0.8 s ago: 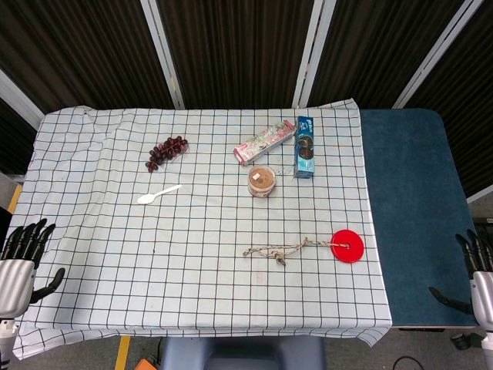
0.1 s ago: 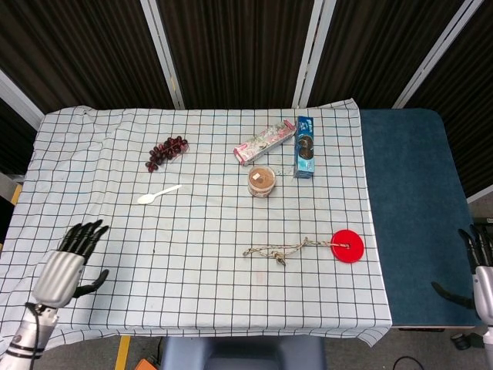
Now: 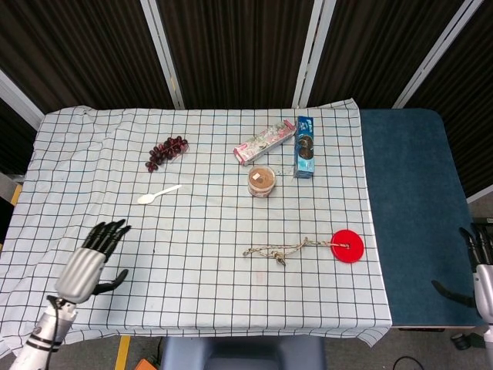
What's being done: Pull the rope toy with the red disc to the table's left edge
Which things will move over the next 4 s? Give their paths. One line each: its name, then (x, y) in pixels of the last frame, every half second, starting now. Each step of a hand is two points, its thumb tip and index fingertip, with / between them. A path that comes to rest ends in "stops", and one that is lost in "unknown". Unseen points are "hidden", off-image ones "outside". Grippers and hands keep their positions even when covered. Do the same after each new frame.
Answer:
rope toy with red disc: (311, 247) (311, 247) (311, 247) (311, 247) (311, 247) (311, 247) (235, 244) (136, 240) (74, 237)
left robot hand: (126, 271)/(130, 227) (209, 271)/(221, 230) (240, 267)/(254, 230) (246, 263)/(256, 239) (246, 258)/(251, 247) (244, 254)/(245, 248) (162, 243)/(163, 237) (102, 234)/(102, 229) outside
right robot hand: (433, 281)/(461, 228) (444, 285)/(475, 229) (452, 288)/(484, 232) (454, 288)/(487, 232) (455, 288)/(488, 232) (455, 288)/(488, 232) (446, 286)/(477, 233) (437, 286)/(466, 234) (433, 287)/(461, 235)

